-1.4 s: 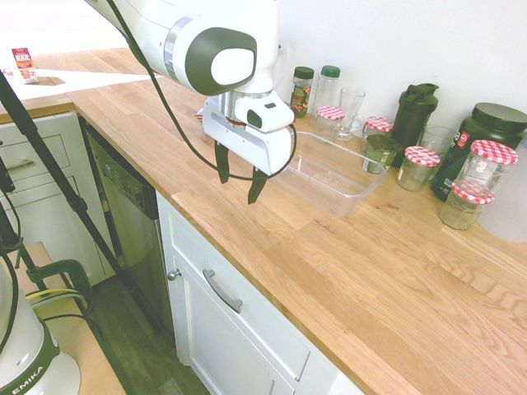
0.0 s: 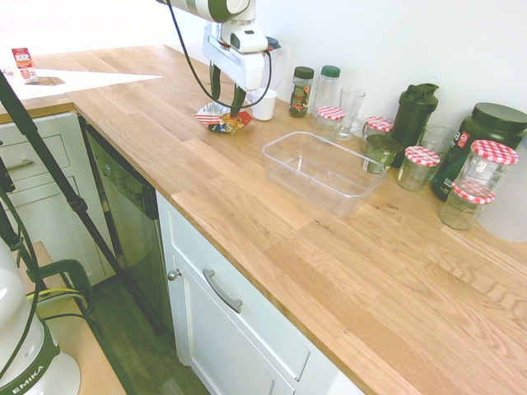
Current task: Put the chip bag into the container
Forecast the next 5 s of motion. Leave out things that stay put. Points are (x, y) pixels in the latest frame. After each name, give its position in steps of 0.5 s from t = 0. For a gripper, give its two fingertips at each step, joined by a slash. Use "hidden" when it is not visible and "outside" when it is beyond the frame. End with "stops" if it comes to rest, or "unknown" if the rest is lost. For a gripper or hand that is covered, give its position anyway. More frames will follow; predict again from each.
colorful chip bag: (224, 118) (224, 118) (225, 117) (224, 118) (225, 118) (241, 119) (266, 121) (291, 123) (298, 133) (300, 144) (301, 156)
gripper: (235, 114)/(220, 97) (245, 123)/(236, 105) (252, 132)/(243, 114) (247, 131)/(241, 119) (245, 127)/(242, 121) (237, 110)/(237, 110) (282, 67)/(282, 67) (330, 114)/(330, 114) (313, 133)/(313, 133) (315, 145)/(315, 144) (328, 161)/(328, 161)

